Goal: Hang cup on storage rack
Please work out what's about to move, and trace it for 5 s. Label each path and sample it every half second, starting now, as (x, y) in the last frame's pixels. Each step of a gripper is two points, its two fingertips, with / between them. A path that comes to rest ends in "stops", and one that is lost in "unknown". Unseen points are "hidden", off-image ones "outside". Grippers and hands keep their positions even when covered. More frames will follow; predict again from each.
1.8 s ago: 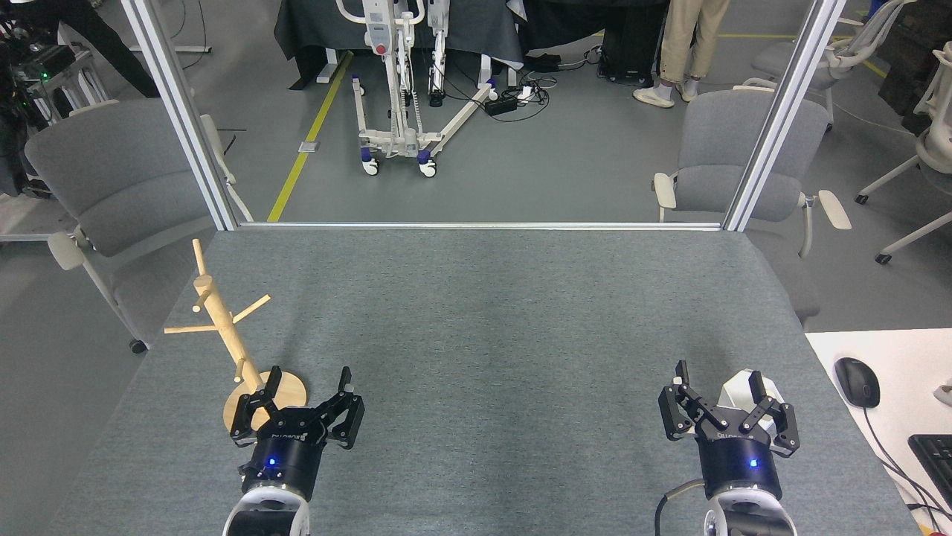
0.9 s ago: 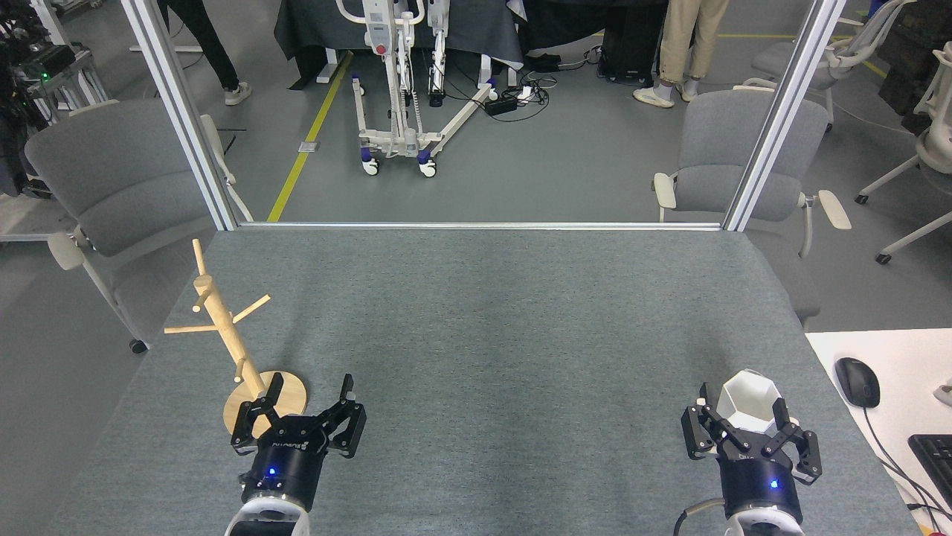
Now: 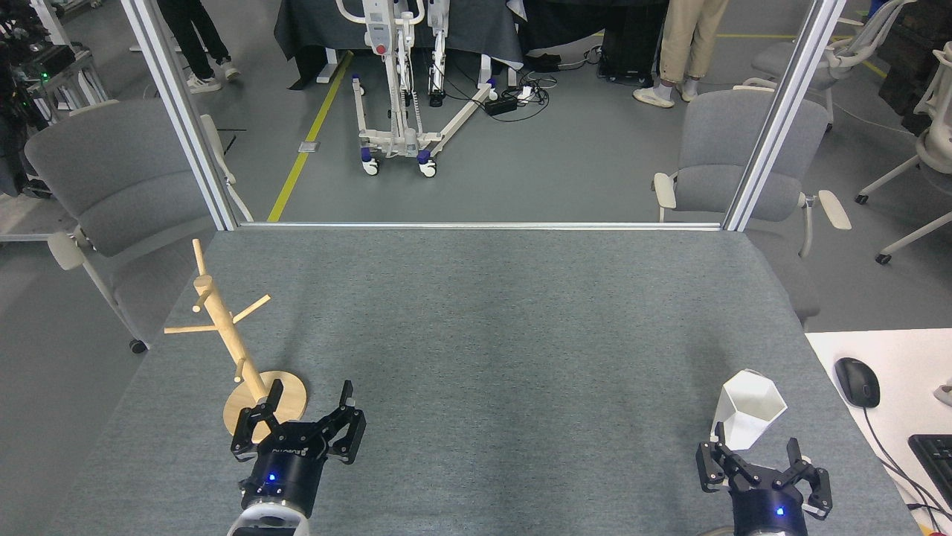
robot's right gripper: (793, 443)/(726, 429) (809, 436)/(741, 424) (785, 428)/(720, 425) (808, 429)/(744, 433) (798, 429)/(736, 432) (795, 423)/(734, 425) (794, 419)/(733, 422) (789, 416)/(730, 417) (787, 408)/(728, 408) (782, 403)/(724, 403) (781, 402)/(723, 401)

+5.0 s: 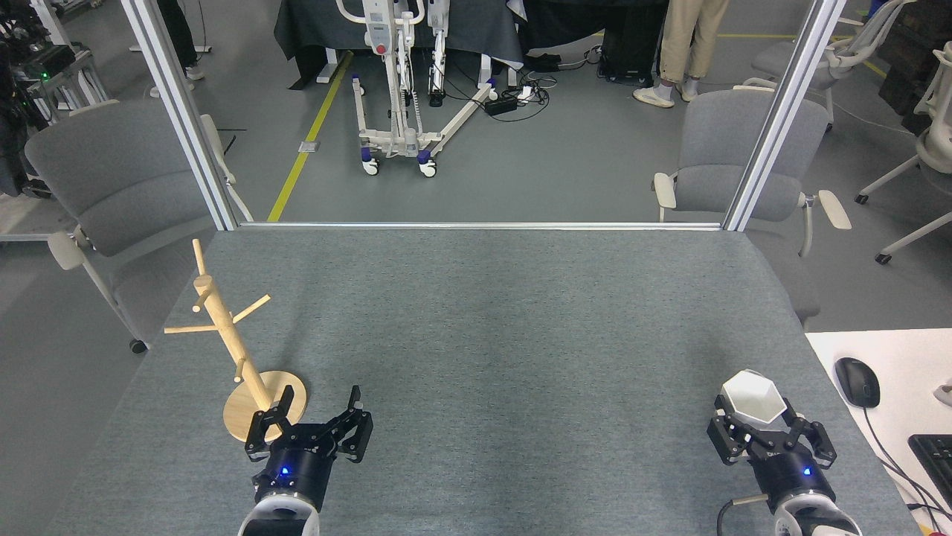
white hexagonal cup: (747, 409) (747, 409) (748, 407) (754, 401) (741, 341) (715, 286) (657, 264) (626, 259) (607, 274) (593, 291) (585, 301)
robot's left gripper: (296, 386)/(356, 386) (300, 389)/(360, 389) (302, 393)/(362, 393) (303, 388)/(363, 389) (303, 378)/(364, 380) (307, 368)/(368, 372) (423, 326)/(483, 352) (496, 303)/(548, 346) (541, 316)/(587, 368) (560, 318)/(602, 372) (558, 323)/(597, 374)
robot's right gripper: (781, 402)/(723, 400) (781, 394)/(724, 391) (758, 383)/(749, 382) (758, 377)/(756, 377) (772, 314)/(772, 314) (725, 261)/(725, 261) (671, 234)/(671, 234) (632, 224)/(632, 224) (617, 244)/(617, 244) (595, 270)/(595, 270) (589, 270)/(589, 270)

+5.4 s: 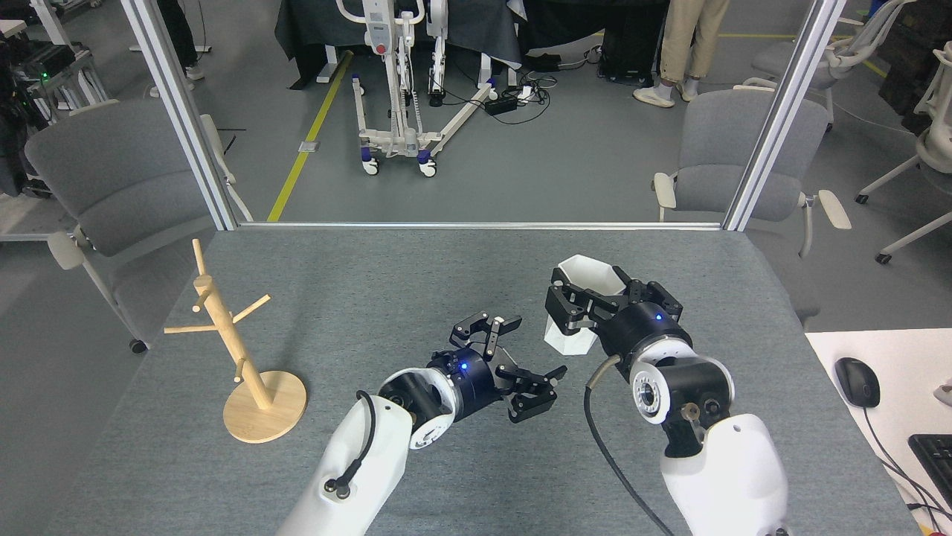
white hexagonal cup: (582, 304) (577, 304) (574, 305) (569, 311) (566, 310) (563, 311) (561, 311) (554, 314) (546, 325) (522, 358) (419, 416)
robot's left gripper: (525, 323)/(565, 369) (513, 320)/(552, 370) (549, 305)/(588, 356) (553, 314)/(591, 364) (552, 294)/(591, 341) (556, 304)/(583, 334) (567, 330)/(567, 330) (562, 330)/(562, 330) (561, 333)/(561, 333) (531, 377)/(531, 377) (441, 443)/(441, 443)
robot's right gripper: (587, 272)/(587, 272) (582, 273)/(582, 273) (578, 274)/(578, 274) (570, 277)/(570, 277) (567, 280)/(567, 280) (567, 280)/(567, 280) (565, 281)/(565, 281) (593, 279)/(540, 282) (624, 230)/(562, 228) (730, 226)/(669, 209) (785, 315)/(720, 304)

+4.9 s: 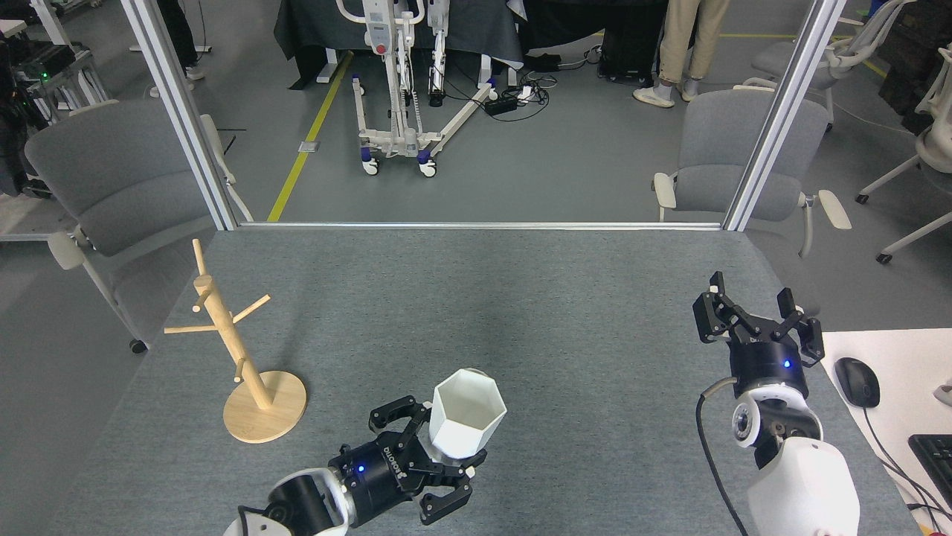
white hexagonal cup: (466, 415) (276, 420) (197, 417) (177, 398) (129, 379) (118, 359) (135, 354) (161, 351) (178, 352) (189, 354) (195, 363)
robot's left gripper: (473, 431)/(473, 431) (293, 420)/(293, 420) (217, 417)/(217, 417) (212, 397)/(212, 397) (153, 376)/(153, 376) (149, 362)/(149, 362) (167, 357)/(167, 357) (191, 356)/(191, 356) (205, 360)/(205, 360) (192, 357)/(226, 372) (182, 365)/(236, 386)
robot's right gripper: (783, 297)/(721, 284) (772, 340)/(708, 336) (773, 388)/(706, 387) (767, 394)/(701, 392) (757, 380)/(692, 377) (751, 370)/(688, 366) (750, 370)/(687, 367) stops

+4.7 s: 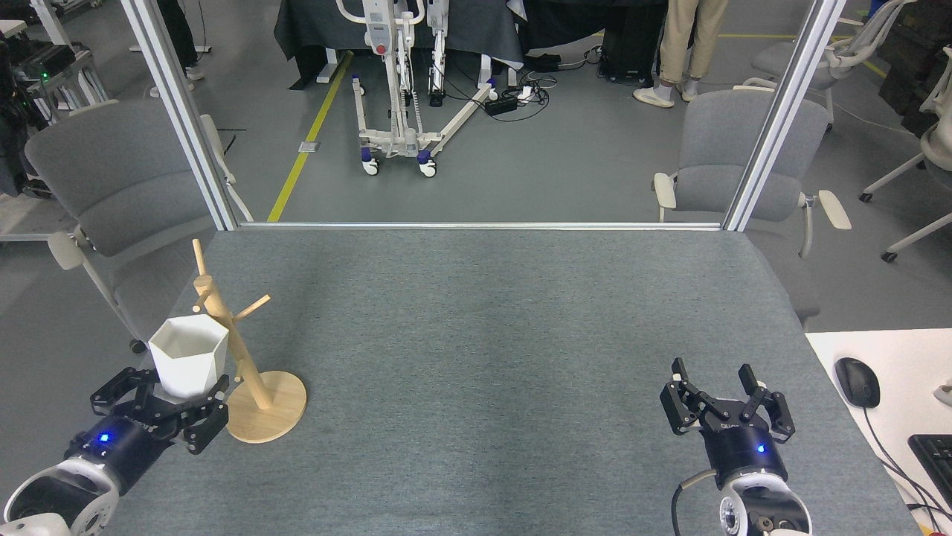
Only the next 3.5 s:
white hexagonal cup: (189, 354) (198, 368) (204, 375) (210, 375) (203, 381) stops
robot's left gripper: (185, 358)/(230, 376) (188, 370)/(242, 390) (212, 380)/(263, 397) (246, 396)/(294, 410) (308, 402)/(355, 414) (375, 342)/(429, 348) (390, 346)/(449, 352) (382, 352)/(445, 356)
robot's right gripper: (743, 369)/(682, 364) (744, 365)/(683, 359) (744, 360)/(683, 354) (745, 357)/(684, 351) (747, 358)/(686, 352) (754, 355)/(692, 350) (759, 339)/(696, 337) (742, 339)/(682, 334)

